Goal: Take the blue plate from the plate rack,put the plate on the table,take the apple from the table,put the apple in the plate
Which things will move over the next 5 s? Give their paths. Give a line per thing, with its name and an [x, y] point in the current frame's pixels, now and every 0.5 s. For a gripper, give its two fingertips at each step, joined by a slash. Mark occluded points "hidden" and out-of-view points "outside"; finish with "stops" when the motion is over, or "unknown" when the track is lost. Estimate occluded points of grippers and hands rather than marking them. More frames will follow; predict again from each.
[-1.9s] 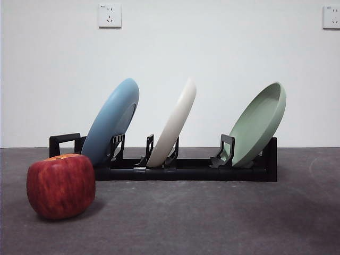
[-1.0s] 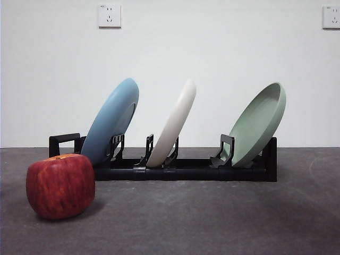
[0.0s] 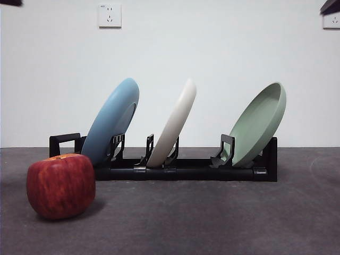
blue plate: [110, 122] [110, 122] [110, 122] [110, 122] [110, 122] [114, 106] [117, 55] [114, 16] [159, 63] [201, 188] [197, 200]
left gripper: [22, 5]/[41, 0] [50, 29]/[71, 11] [83, 44]/[108, 25] [107, 84]/[132, 71] [115, 92]/[136, 88] [127, 73]/[139, 75] [134, 30]/[140, 33] outside [236, 88]/[247, 97] [232, 193]/[243, 207] [211, 209]/[248, 252]
right gripper: [299, 0]/[320, 13] [297, 16]/[320, 35] [296, 22]/[320, 43] [296, 22]/[320, 43] [296, 22]/[320, 43] [296, 22]/[320, 43] [298, 23]/[321, 44] [302, 27]/[327, 46] [307, 30]/[333, 47] [310, 31]/[336, 49] [311, 33]/[338, 51]

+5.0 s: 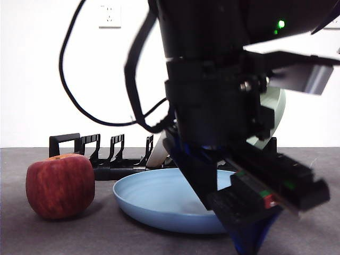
red apple: [61, 186] [61, 186] [61, 186] [61, 186] [65, 186] [81, 118] [147, 69] [212, 132] [208, 174] [203, 177] [202, 177]
right gripper: [311, 33]/[338, 52] [263, 3]/[289, 39] [183, 4]/[210, 31] [59, 94]/[118, 105] [23, 177]/[90, 166] [39, 131]/[102, 125] [110, 79]/[165, 77] [179, 144]/[228, 133] [175, 184]/[224, 172] [166, 112]/[216, 119] outside

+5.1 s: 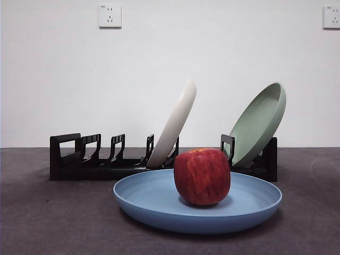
right gripper: outside [255, 0]/[280, 13] [260, 0]/[278, 59] [260, 0]/[278, 59] [260, 0]/[278, 59] [260, 0]/[278, 59] [280, 0]/[297, 60] [313, 0]/[329, 63] outside outside outside

